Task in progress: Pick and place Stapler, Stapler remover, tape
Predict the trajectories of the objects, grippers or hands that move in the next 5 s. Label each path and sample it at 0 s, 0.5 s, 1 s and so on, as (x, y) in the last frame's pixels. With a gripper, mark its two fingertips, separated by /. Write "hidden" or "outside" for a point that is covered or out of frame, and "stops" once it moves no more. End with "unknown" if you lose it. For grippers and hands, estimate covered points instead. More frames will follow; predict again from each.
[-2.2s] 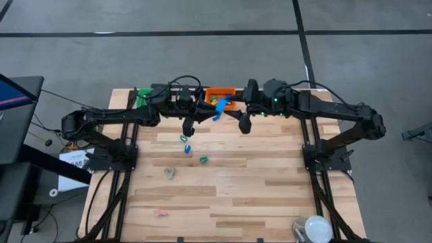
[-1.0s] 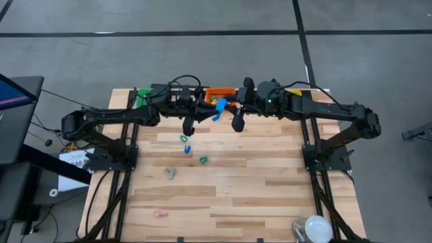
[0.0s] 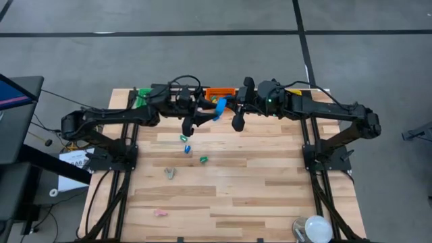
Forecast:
blue tape dispenser: (221, 106) (227, 105) (245, 98) (268, 88) (283, 83) (283, 85) (287, 98) (291, 102) stops
robot's left gripper: (219, 107)/(217, 115) (205, 96)/(202, 106) (207, 98)/(206, 107) (207, 97)/(206, 106) (207, 97)/(206, 106) (207, 97)/(206, 106) (207, 97)/(206, 106) (207, 97)/(206, 106) (207, 98)/(206, 106) (208, 102)/(207, 111) (208, 111)/(207, 121)
robot's right gripper: (221, 102)/(222, 100) (223, 103)/(224, 101) (247, 95)/(248, 93) (273, 87)/(274, 86) (289, 82)/(291, 82) (290, 87)/(291, 87) (290, 95)/(292, 93) (286, 96)/(293, 91) (279, 91)/(285, 86) (261, 99)/(265, 92) (249, 104)/(252, 96)

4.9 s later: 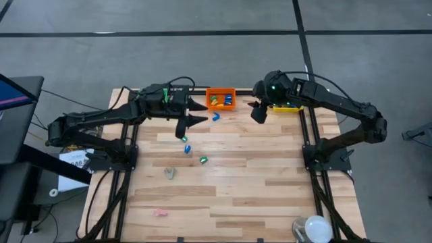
robot's left gripper: (208, 109)/(207, 118) (203, 121)/(203, 132) (195, 128)/(194, 139) (187, 128)/(187, 139) (183, 125)/(183, 133) (184, 131)/(182, 140) (184, 134)/(181, 141) (185, 134)/(183, 141) (185, 138)/(184, 142) (186, 138)/(185, 140) (191, 124)/(190, 126)

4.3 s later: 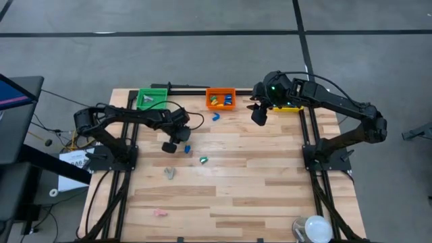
green mini stapler: hidden hidden hidden (199, 106) (204, 102) (209, 97) (213, 93) (215, 92) (215, 92) (217, 100) (217, 102)
robot's left gripper: (185, 138)/(184, 141) (188, 131)/(187, 134) (194, 114)/(194, 117) (199, 105)/(199, 107) (203, 84)/(204, 86) (211, 89)/(212, 91) (213, 96)/(214, 97) (217, 94)/(218, 95) (216, 92)/(218, 94) (215, 89)/(219, 94) (213, 87)/(217, 94)

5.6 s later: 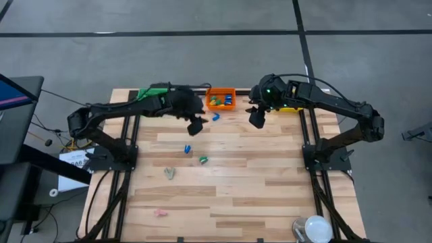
robot's left gripper: (206, 114)/(208, 121) (196, 131)/(201, 136) (186, 141)/(192, 145) (184, 140)/(191, 144) (180, 143)/(187, 147) (184, 143)/(191, 146) (188, 143)/(194, 147) (186, 145)/(193, 149) stops

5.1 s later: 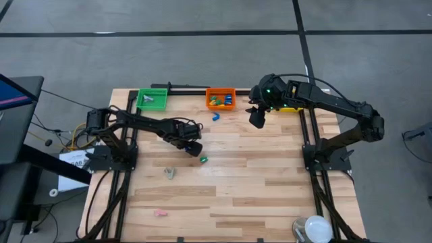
blue mini stapler: (187, 149) hidden hidden hidden hidden hidden (204, 92) (213, 92) (212, 93) hidden hidden
robot's left gripper: (184, 145)/(191, 149) (184, 146)/(190, 149) (186, 147)/(190, 149) (189, 143)/(191, 144) (195, 125)/(197, 126) (200, 108)/(202, 109) (204, 91)/(206, 92) (214, 92)/(216, 94) (213, 91)/(215, 92) (212, 90)/(215, 91) (214, 92)/(218, 95)

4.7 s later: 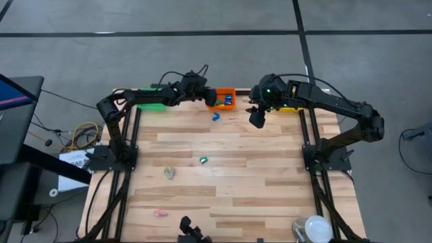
robot's left gripper: (214, 91)/(216, 93) (213, 92)/(219, 96) (211, 88)/(216, 95) (208, 104)/(211, 112) (200, 130)/(200, 140) (182, 150)/(183, 159) (167, 168)/(175, 171) (157, 172)/(165, 174) (159, 173)/(166, 174) (162, 171)/(166, 171) (164, 171)/(166, 171)

